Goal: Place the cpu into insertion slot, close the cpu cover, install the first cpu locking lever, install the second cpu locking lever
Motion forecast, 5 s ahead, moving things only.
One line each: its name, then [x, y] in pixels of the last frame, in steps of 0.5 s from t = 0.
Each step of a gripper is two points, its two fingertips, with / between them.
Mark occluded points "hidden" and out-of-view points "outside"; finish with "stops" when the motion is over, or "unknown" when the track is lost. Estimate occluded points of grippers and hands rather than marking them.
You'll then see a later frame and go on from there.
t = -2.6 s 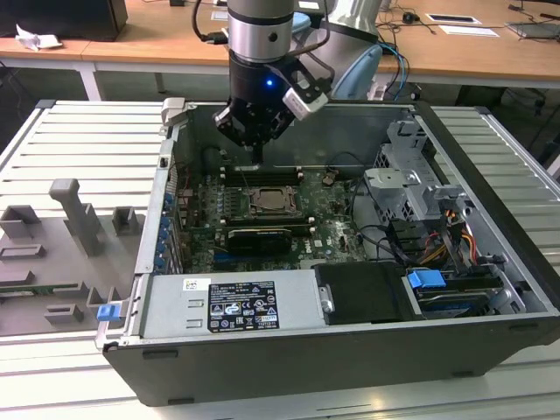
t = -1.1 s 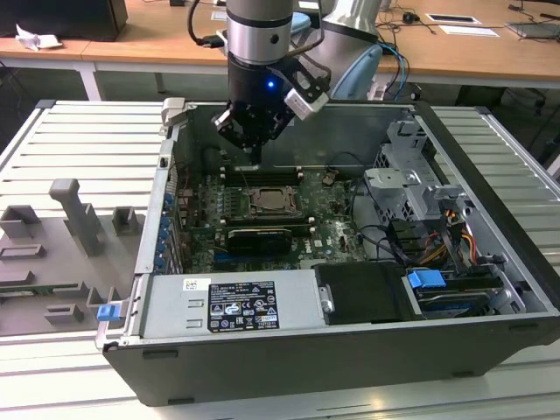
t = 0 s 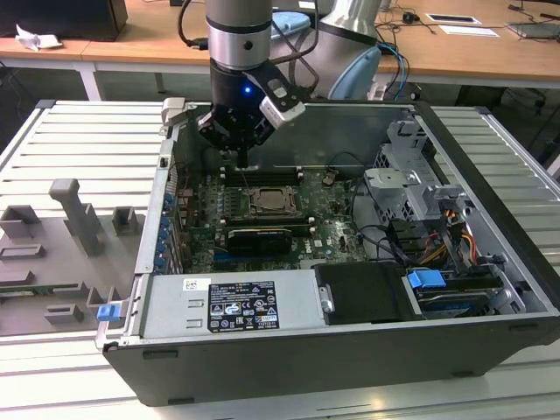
metal cpu locking lever: [244, 178] [244, 178] [244, 178] [244, 178] [244, 178] [246, 177] [248, 177] [250, 176] [254, 177] [259, 178] [263, 179]
gripper: [242, 169]/[242, 169] [242, 172]/[241, 172] [232, 173]/[232, 173] [231, 171]/[230, 171] [230, 170]/[230, 170] [230, 167]/[230, 167] [234, 168]/[234, 168] [244, 168]/[244, 168] [259, 169]/[259, 169] [269, 170]/[268, 170] [269, 171]/[268, 171]

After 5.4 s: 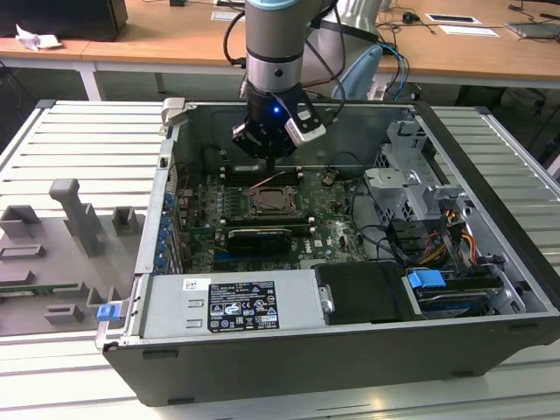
gripper: [270, 174]/[269, 174] [270, 176]/[270, 176] [271, 176]/[270, 176] [273, 177]/[273, 177] [275, 180]/[275, 180] [279, 183]/[279, 183] [280, 185]/[279, 185] stops

